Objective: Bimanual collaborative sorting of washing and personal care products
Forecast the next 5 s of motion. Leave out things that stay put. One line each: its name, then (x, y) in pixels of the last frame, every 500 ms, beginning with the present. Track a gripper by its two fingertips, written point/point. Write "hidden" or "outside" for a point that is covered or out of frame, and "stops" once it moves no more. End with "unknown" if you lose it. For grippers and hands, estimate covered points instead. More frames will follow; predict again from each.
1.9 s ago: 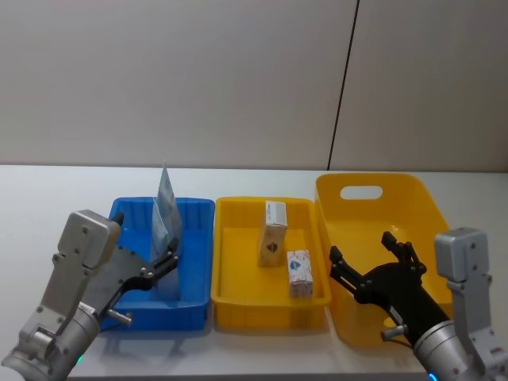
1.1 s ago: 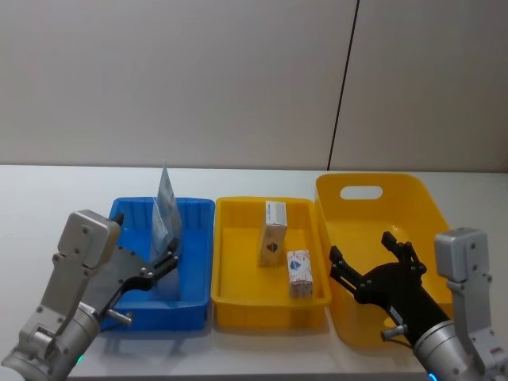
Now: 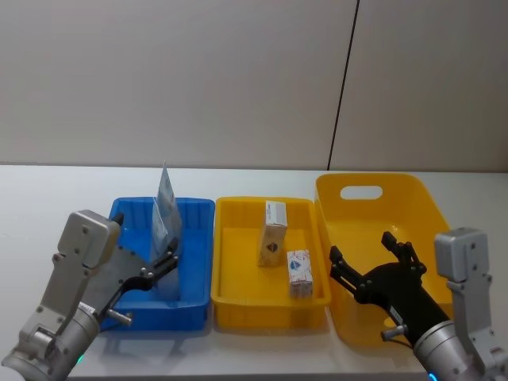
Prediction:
robot's left gripper: (123, 216)/(174, 242) (123, 216)/(174, 242) (123, 216)/(174, 242) (124, 217)/(175, 242) (126, 237)/(178, 261) (136, 257)/(186, 278) (138, 256)/(187, 273) (136, 247)/(183, 259) (139, 235)/(184, 245) (144, 228)/(188, 237) (152, 227)/(184, 233)

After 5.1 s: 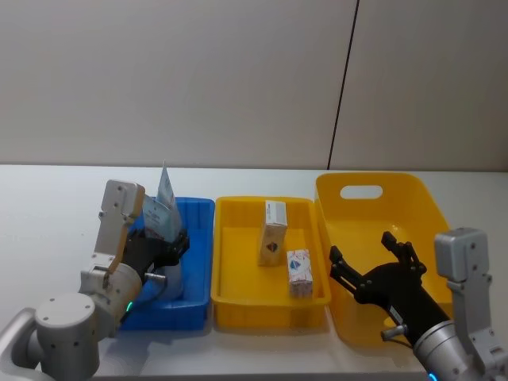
light blue and white squeeze tube: (164, 250) (162, 248) (141, 236) (167, 220) (193, 204) (224, 192) (255, 186) (263, 184) stops
robot's left gripper: (153, 227)/(183, 233) (155, 225)/(181, 231) (136, 212)/(160, 218) (141, 196)/(161, 201) (182, 177)/(197, 183) (233, 168)/(245, 176) (263, 165)/(274, 173) (271, 164)/(282, 172) stops
robot's right gripper: (333, 249)/(384, 233) (333, 249)/(384, 233) (333, 249)/(384, 233) (333, 249)/(384, 233) (333, 249)/(384, 233) (333, 249)/(384, 233) (315, 249)/(364, 230) (282, 241)/(328, 215) (264, 228)/(310, 199) (243, 226)/(287, 196) (241, 220)/(271, 199)

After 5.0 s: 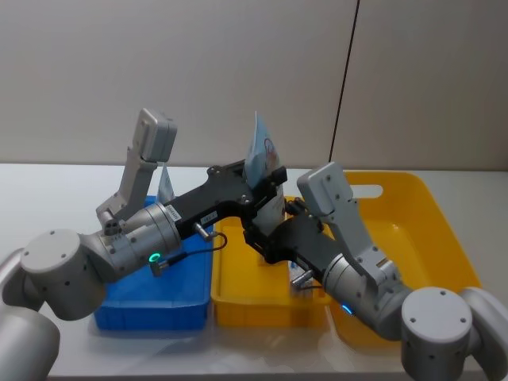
light blue and white squeeze tube: (266, 182) (265, 182) (272, 183) (305, 184) (365, 185) (424, 186) (429, 200) (422, 210) (406, 253) (408, 260) (408, 260)
robot's left gripper: (274, 163)/(285, 172) (274, 163)/(285, 172) (270, 158)/(292, 176) (264, 154)/(298, 182) stops
robot's right gripper: (241, 220)/(271, 199) (240, 219)/(267, 200) (247, 216)/(273, 200) (280, 210)/(305, 197) (347, 198)/(369, 189) (413, 208)/(435, 203) (415, 231)/(435, 226) (408, 237)/(430, 232) (395, 242)/(440, 232) (391, 241)/(441, 230) (382, 211)/(434, 199)

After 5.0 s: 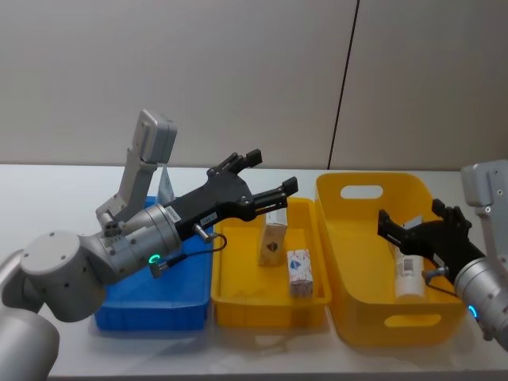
robot's left gripper: (262, 155)/(297, 183) (235, 172)/(272, 200) (198, 191)/(240, 217) (162, 205)/(208, 231) (128, 215)/(178, 241) (123, 216)/(174, 242) stops
robot's right gripper: (382, 211)/(434, 199) (374, 189)/(427, 176) (347, 226)/(398, 211) (333, 248)/(384, 233) (333, 249)/(384, 233) (321, 250)/(372, 233) (298, 261)/(346, 244) (290, 279)/(337, 262) (275, 278)/(322, 261) (269, 278)/(316, 261) (268, 282)/(315, 266)

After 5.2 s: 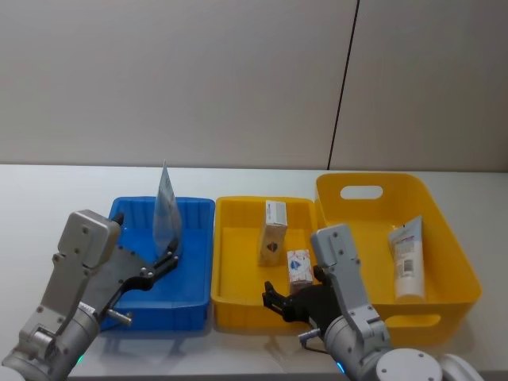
white and pink patterned soap box: (300, 274) (300, 274) (298, 275) (292, 275) (288, 271) (284, 262) (288, 226) (318, 183) (355, 188) (392, 193) (398, 215)
robot's right gripper: (267, 284)/(313, 267) (265, 284)/(312, 268) (263, 278)/(310, 263) (266, 274)/(303, 262) (275, 271)/(293, 265) (274, 264)/(290, 259) (275, 226)/(292, 221) (317, 165)/(335, 163) (387, 148)/(407, 148) (404, 174)/(422, 173) (388, 209)/(405, 207)

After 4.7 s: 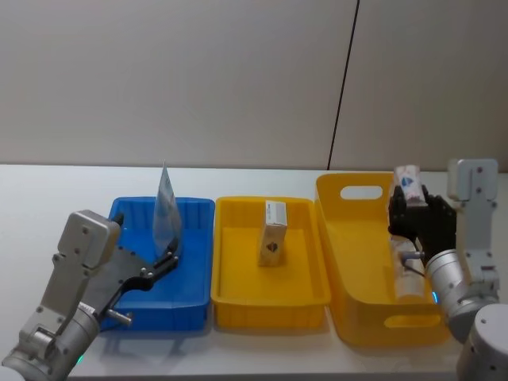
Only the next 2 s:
white and pink patterned soap box: (406, 194) (393, 229) (379, 263) (374, 276) (374, 276)
robot's right gripper: (399, 187)/(417, 186) (379, 220)/(401, 217) (363, 233)/(406, 227) (361, 221)/(411, 214) (370, 186)/(422, 180)

